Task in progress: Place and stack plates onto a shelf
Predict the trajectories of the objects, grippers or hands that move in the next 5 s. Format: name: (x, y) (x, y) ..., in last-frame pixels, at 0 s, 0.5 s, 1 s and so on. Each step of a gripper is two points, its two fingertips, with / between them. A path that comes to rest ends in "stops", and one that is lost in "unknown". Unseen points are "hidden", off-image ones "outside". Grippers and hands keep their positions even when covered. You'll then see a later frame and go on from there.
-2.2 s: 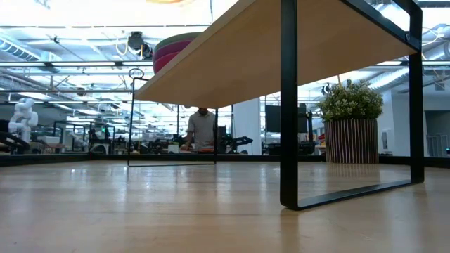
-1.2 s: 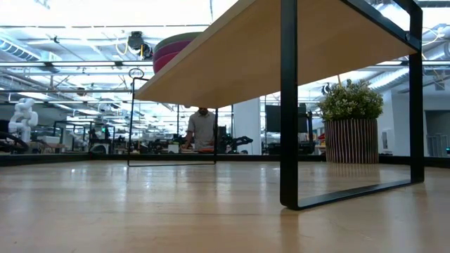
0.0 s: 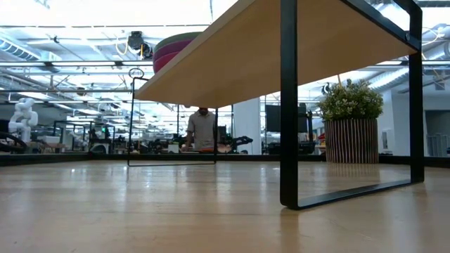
yellow plate: hidden (259, 7) (255, 12) (250, 17) (250, 18) hidden hidden hidden hidden hidden hidden
robot's left gripper: outside outside outside outside outside outside outside outside (134, 3)/(132, 0) (117, 29)/(115, 27) (106, 49)/(106, 49)
robot's right gripper: outside outside outside outside outside outside outside outside (370, 14)/(369, 14) (368, 28)/(368, 28) (360, 47)/(360, 47)

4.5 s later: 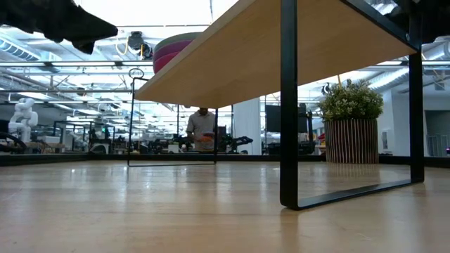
robot's left gripper: (117, 29)/(115, 27) (106, 49)/(106, 49) (100, 48)/(100, 48) (100, 53)/(100, 53) (100, 51)/(100, 51) (90, 39)/(90, 39) (94, 45)/(94, 45) (104, 48)/(104, 48) (104, 46)/(104, 46) (103, 45)/(103, 45) (93, 50)/(93, 50)
robot's right gripper: (368, 28)/(368, 28) (360, 47)/(360, 47) (356, 60)/(356, 60) (350, 74)/(350, 74) (350, 77)/(350, 77) (351, 77)/(351, 77) (351, 76)/(351, 76) (354, 77)/(354, 77) (355, 70)/(355, 70) stops

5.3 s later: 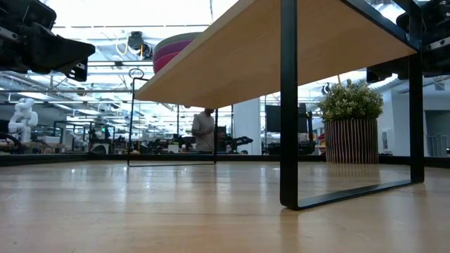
robot's left gripper: (91, 49)/(91, 49) (91, 46)/(91, 46) (101, 56)/(101, 56) stops

